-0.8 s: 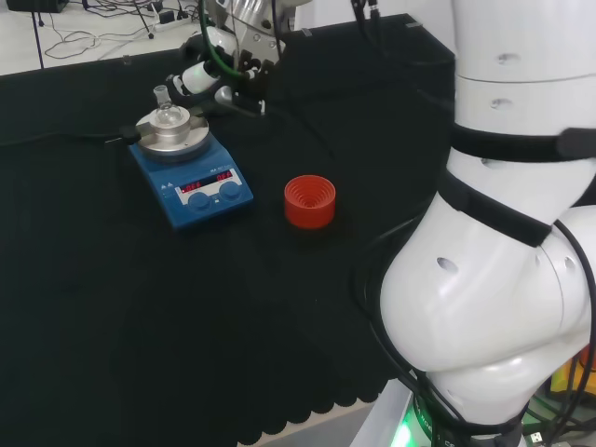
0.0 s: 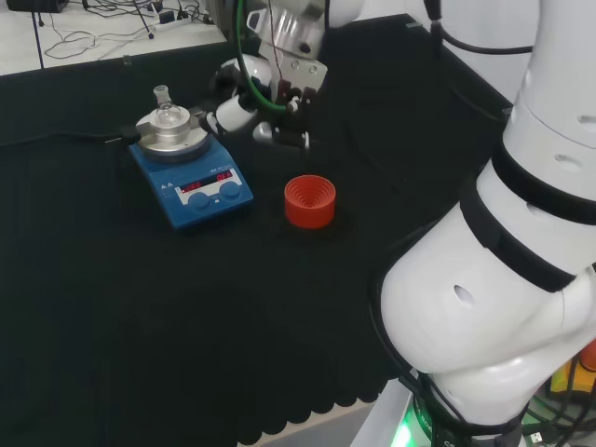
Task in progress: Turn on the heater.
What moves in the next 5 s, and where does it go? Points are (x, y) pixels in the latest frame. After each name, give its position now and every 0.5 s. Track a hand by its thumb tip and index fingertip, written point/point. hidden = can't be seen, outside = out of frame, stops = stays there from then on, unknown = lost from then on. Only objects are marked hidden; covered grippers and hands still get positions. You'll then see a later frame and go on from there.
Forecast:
five-fingered robot hand: (206, 125)/(214, 87) (215, 154)/(217, 116) (225, 180)/(220, 143) (224, 194)/(210, 164) (223, 206)/(201, 181) (219, 207)/(196, 185) (217, 209)/(194, 190) (219, 209)/(196, 193) stops

